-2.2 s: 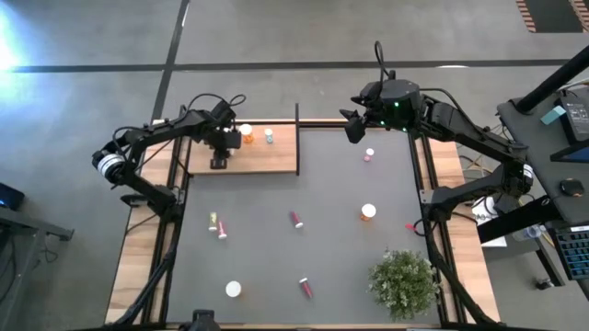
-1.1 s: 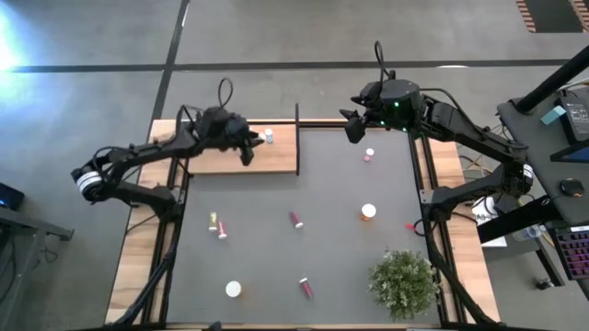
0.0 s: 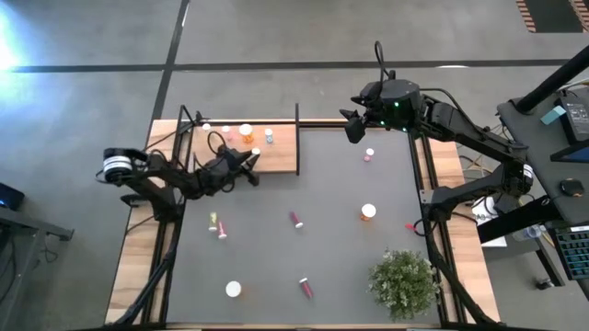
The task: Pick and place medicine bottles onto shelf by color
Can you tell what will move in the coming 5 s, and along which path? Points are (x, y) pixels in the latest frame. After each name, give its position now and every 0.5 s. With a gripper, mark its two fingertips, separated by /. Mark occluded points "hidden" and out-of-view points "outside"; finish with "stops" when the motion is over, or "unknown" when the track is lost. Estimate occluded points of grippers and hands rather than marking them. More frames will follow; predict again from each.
pale yellow bottle with white cap: (251, 157) (252, 158) (256, 157) (257, 156) (258, 154) hidden hidden hidden hidden (262, 150) (258, 154)
robot's left gripper: (255, 152)/(259, 154) (257, 152)/(260, 154) (254, 152)/(260, 157) (258, 147)/(264, 152) (262, 148)/(268, 154) (257, 150)/(263, 154) (258, 151)/(264, 156) (260, 153)/(266, 157) (261, 152)/(265, 155) (268, 144)/(272, 147) (260, 148)/(264, 151)

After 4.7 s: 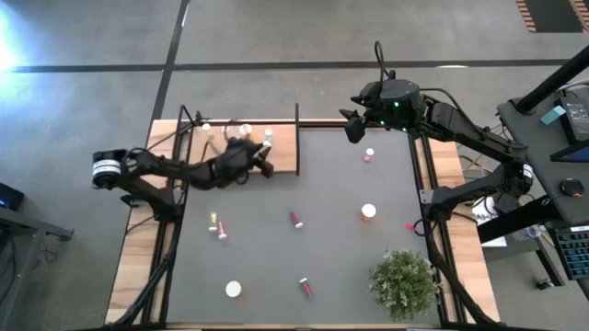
pale yellow bottle with white cap: (262, 150) (255, 156) (256, 160) (261, 162) (268, 162) (273, 163) (274, 161) (276, 154) stops
robot's left gripper: (266, 144)/(270, 147) (259, 150)/(263, 153) (261, 155)/(265, 158) (265, 151)/(269, 155) (271, 151)/(275, 155) (277, 156)/(282, 160) (277, 152)/(281, 155) stops

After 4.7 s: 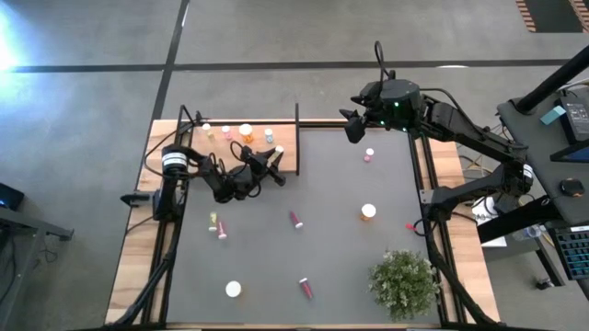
pale yellow bottle with white cap: (275, 154) (276, 155) (278, 156) (278, 157) (278, 157) (276, 159) (274, 162) (273, 163) (273, 162) (265, 161) (242, 162)
robot's left gripper: (278, 148)/(282, 152) (278, 148)/(283, 152) (280, 149)/(285, 153) (280, 150)/(284, 154) (280, 150)/(285, 155) (279, 151)/(284, 155) (278, 154)/(282, 159) (278, 154)/(283, 159) (278, 154)/(283, 158) (274, 151)/(279, 154) (241, 154)/(247, 156)

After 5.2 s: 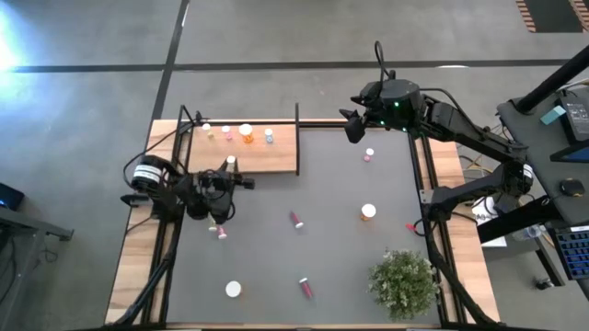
pale yellow bottle with white cap: (230, 165) (223, 166) (218, 159) stops
robot's left gripper: (230, 158)/(236, 159) (222, 159)/(228, 160) (215, 153)/(221, 153) (213, 149)/(219, 148) (214, 150)/(220, 149) (219, 152)/(225, 152) (217, 153)/(223, 153) (216, 151)/(225, 151) (212, 143)/(222, 144) (201, 121)/(212, 123) (208, 100)/(219, 105)

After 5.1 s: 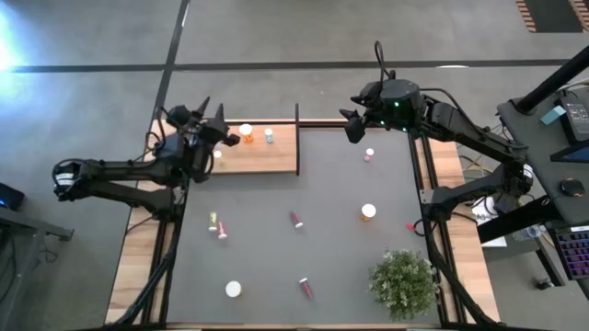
robot's left gripper: (210, 98)/(221, 103) (231, 86)/(241, 94) (233, 85)/(241, 95) (226, 119)/(233, 126) (216, 139)/(225, 142) (211, 148)/(221, 153) (214, 152)/(224, 157) (214, 152)/(224, 157) (215, 154)/(222, 157) (216, 154)/(221, 156) (211, 145)/(216, 147)

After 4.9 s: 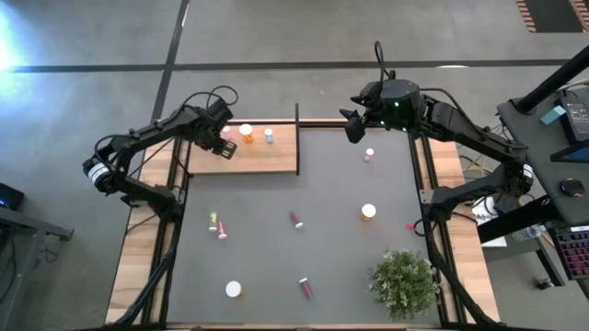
robot's left gripper: (212, 146)/(217, 149) (207, 141)/(212, 143) (208, 139)/(212, 143) (207, 142)/(210, 146) (207, 141)/(210, 145) (207, 140)/(211, 144) (208, 139)/(212, 143) (208, 139)/(212, 144) (208, 137)/(213, 143) (210, 130)/(215, 136) (229, 125)/(233, 132)

